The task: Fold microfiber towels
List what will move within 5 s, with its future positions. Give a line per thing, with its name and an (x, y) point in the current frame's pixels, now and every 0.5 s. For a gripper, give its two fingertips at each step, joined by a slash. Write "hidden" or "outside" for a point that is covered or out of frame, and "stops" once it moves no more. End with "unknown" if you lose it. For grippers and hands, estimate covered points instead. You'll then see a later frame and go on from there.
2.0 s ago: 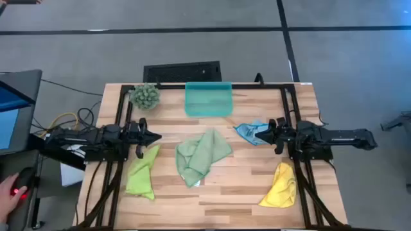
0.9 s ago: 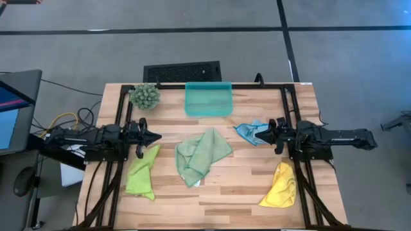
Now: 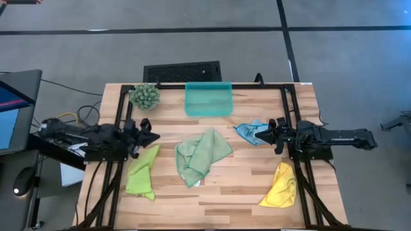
pale green microfiber towel: (201, 155) (201, 155) (202, 154) (204, 152) (204, 152) (204, 152) (207, 147) (209, 141) (211, 135) (209, 143) (207, 150)
robot's left gripper: (162, 136)/(162, 136) (182, 160)/(182, 160) (187, 163)/(191, 168) (190, 158)/(195, 163) (185, 159)/(189, 162) (191, 159)/(195, 163) (196, 163)/(196, 163) (200, 143)/(200, 143) (208, 136)/(208, 136) (196, 160)/(196, 160) (196, 177)/(196, 181)

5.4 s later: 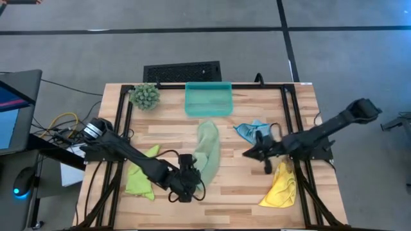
robot's left gripper: (196, 171)/(196, 181) (201, 185)/(200, 192) (206, 186)/(206, 191) (199, 176)/(200, 181) (186, 169)/(187, 174) (179, 157)/(181, 162) (170, 133)/(172, 137) (201, 178)/(202, 183) (205, 178)/(208, 181) (213, 185)/(215, 188) (209, 162)/(209, 162)
robot's right gripper: (240, 157)/(240, 155) (216, 173)/(213, 167) (207, 183)/(203, 177) (216, 177)/(216, 176) (209, 173)/(208, 169) (221, 167)/(218, 160) (222, 176)/(222, 175) (226, 167)/(226, 166) (227, 167)/(227, 166) (229, 168)/(228, 167) (231, 160)/(231, 159)

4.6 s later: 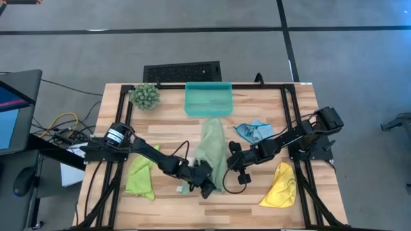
pale green microfiber towel: (207, 157) (204, 157) (202, 158) (202, 160) (202, 162) (203, 161) (208, 160) (212, 160) (217, 126) (211, 129) (209, 152)
robot's left gripper: (213, 184)/(215, 187) (207, 156)/(207, 156) (203, 162)/(203, 162) (200, 168)/(200, 168) (199, 168)/(199, 168) (197, 166)/(197, 166) (182, 150)/(182, 150) (173, 142)/(173, 142) (167, 105)/(167, 105) (174, 136)/(174, 136) (176, 172)/(176, 172)
robot's right gripper: (229, 168)/(229, 167) (232, 157)/(232, 157) (232, 155)/(232, 153) (235, 150)/(235, 142) (233, 156)/(232, 148) (235, 149)/(235, 149) (245, 157)/(245, 157) (257, 147)/(258, 147) (264, 104)/(265, 103) (246, 151)/(246, 150) (249, 186)/(248, 186)

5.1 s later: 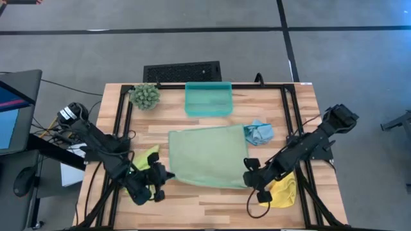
pale green microfiber towel: (209, 157) (208, 160) (208, 163) (209, 166) (210, 166) (209, 148) (212, 131) (210, 157) (213, 168) (213, 171) (214, 174)
robot's left gripper: (175, 176)/(175, 176) (169, 190)/(169, 190) (164, 166)/(164, 166) (166, 164)/(166, 164) (170, 178)/(170, 178) (166, 131)/(166, 131) (168, 126)/(168, 126) (175, 169)/(175, 169) (177, 185)/(177, 185) (178, 188)/(179, 192) (173, 149)/(177, 153)
robot's right gripper: (249, 187)/(249, 186) (253, 203)/(253, 202) (243, 162)/(243, 161) (243, 155)/(243, 154) (248, 179)/(248, 178) (245, 122)/(245, 121) (244, 139)/(245, 138) (247, 182)/(247, 181) (249, 195)/(248, 194) (262, 212)/(256, 206) (244, 180)/(242, 173)

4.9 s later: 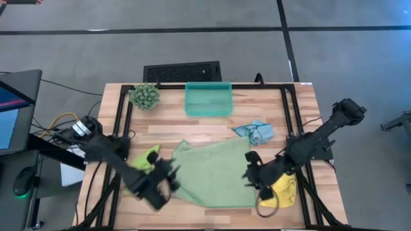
robot's left gripper: (175, 157)/(180, 163) (180, 139)/(183, 142) (184, 145)/(186, 148) (186, 140)/(186, 140) (184, 138)/(184, 138) (183, 140)/(186, 144) (182, 145)/(184, 147) (188, 140)/(188, 140) (182, 140)/(182, 140) (173, 135)/(173, 135) (173, 134)/(179, 139)
robot's right gripper: (244, 184)/(242, 176) (244, 180)/(242, 174) (245, 183)/(244, 178) (249, 181)/(247, 176) (248, 153)/(249, 148) (247, 148)/(249, 143) (247, 151)/(248, 147) (249, 154)/(250, 150) (248, 149)/(250, 144) (230, 152)/(231, 147) (226, 147)/(227, 142)

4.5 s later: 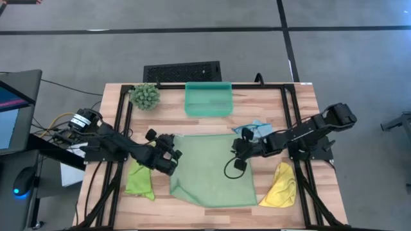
pale green microfiber towel: (211, 171) (211, 171) (211, 171) (211, 170) (210, 167) (208, 161) (209, 161) (208, 158) (210, 155) stops
robot's left gripper: (173, 135)/(173, 135) (173, 134)/(179, 139) (180, 131)/(183, 134) (184, 131)/(184, 132) (175, 133)/(175, 133) (173, 126)/(173, 126) (176, 140)/(176, 140) (174, 157)/(174, 157) (172, 169)/(172, 170) (181, 171)/(181, 171) (180, 179)/(180, 184)
robot's right gripper: (230, 152)/(231, 147) (226, 147)/(227, 142) (227, 138)/(227, 136) (222, 147)/(222, 146) (215, 145)/(215, 144) (220, 141)/(221, 140) (215, 152)/(215, 152) (211, 154)/(211, 154) (219, 146)/(219, 145) (216, 147)/(216, 147) (214, 145)/(214, 144)

